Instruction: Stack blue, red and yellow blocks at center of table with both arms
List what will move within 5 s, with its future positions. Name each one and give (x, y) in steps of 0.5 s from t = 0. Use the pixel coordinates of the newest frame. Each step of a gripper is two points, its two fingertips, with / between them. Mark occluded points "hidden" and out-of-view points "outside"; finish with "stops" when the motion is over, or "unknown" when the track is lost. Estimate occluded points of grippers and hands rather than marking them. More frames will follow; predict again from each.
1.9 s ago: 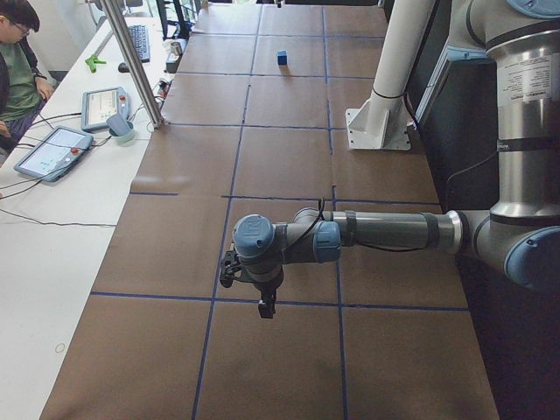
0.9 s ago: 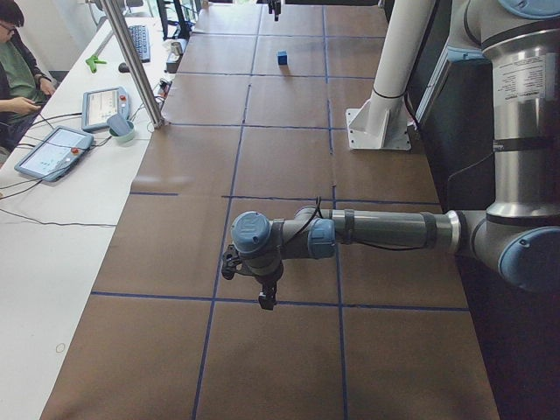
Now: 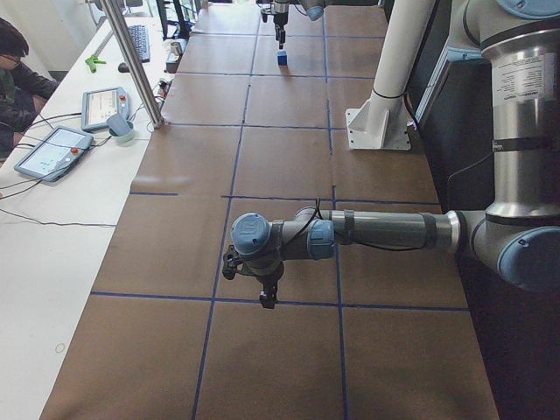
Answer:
blue block: (282, 58) (282, 58) (279, 61) (275, 66) (271, 71) (268, 100) (271, 116) (272, 123) stops
robot's right gripper: (282, 51)/(279, 43) (285, 60)/(282, 51) (287, 64)/(284, 57) (284, 66)/(282, 61) (274, 76)/(273, 71) (270, 106)/(272, 100) (272, 129)/(274, 122) (274, 131)/(276, 124) (275, 131)/(276, 123) (270, 126)/(272, 114) (252, 99)/(254, 88)

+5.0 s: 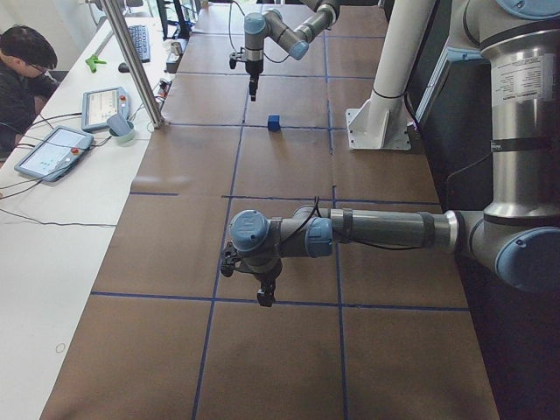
red block: hidden hidden (290, 234) (290, 234) (290, 234) (290, 234) (290, 234) (289, 229) (289, 223) (285, 194) (282, 140)
robot's left gripper: (272, 300)/(278, 270) (263, 292)/(270, 262) (240, 273)/(251, 245) (238, 257)/(250, 231) (264, 247)/(270, 224) (279, 238)/(283, 216) (287, 240)/(292, 219) (290, 240)/(293, 224) (290, 235)/(293, 223) (282, 203)/(285, 192) (281, 142)/(283, 133)
robot's right gripper: (254, 103)/(256, 92) (242, 59)/(241, 49) (262, 23)/(256, 16) (282, 7)/outside stops

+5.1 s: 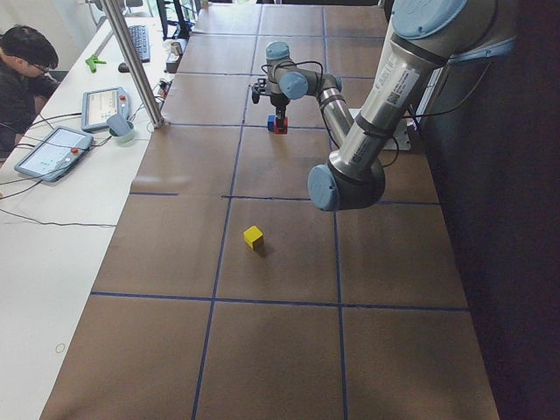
red block: (281, 126) (275, 111) stops
robot's left gripper: (281, 132)/(282, 123) (277, 116)/(277, 108) (276, 118)/(276, 110) (276, 118)/(276, 110) (274, 119)/(274, 111) (274, 119)/(274, 111) (273, 118)/(273, 106) (268, 115)/(270, 100) (259, 146)/(268, 130) (250, 187)/(268, 172) (242, 220)/(263, 206)

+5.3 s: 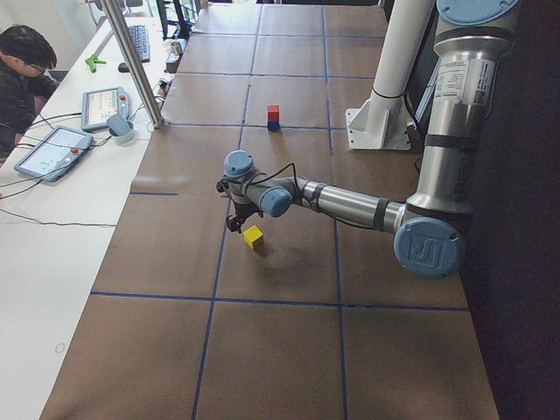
yellow block: (253, 237) (253, 237) (253, 237) (254, 237) (255, 236) (256, 215) (257, 178) (259, 141) (263, 125) (267, 115) (272, 105)
robot's left gripper: (240, 232)/(261, 217) (240, 240)/(259, 225) (242, 244)/(260, 228) (245, 245)/(262, 229) (249, 246)/(265, 232) (253, 240)/(263, 231) (250, 200)/(257, 189) (258, 151)/(260, 141) (273, 117)/(273, 108) (278, 109)/(278, 102) (276, 110)/(276, 103)

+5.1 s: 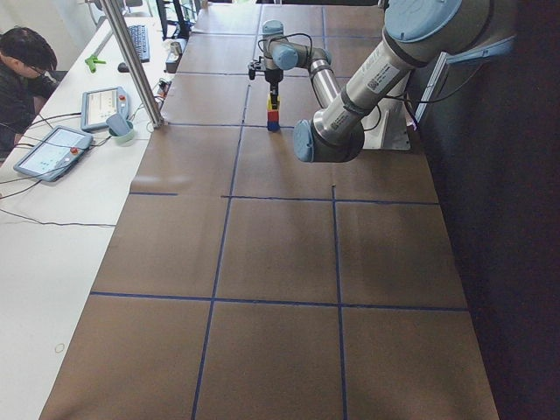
robot's left gripper: (275, 110)/(275, 103) (275, 110)/(275, 103) (275, 110)/(275, 99) (270, 104)/(270, 91) (256, 138)/(262, 123) (240, 200)/(252, 181) (245, 261)/(257, 235) (264, 290)/(272, 261) (272, 299)/(279, 269) stops

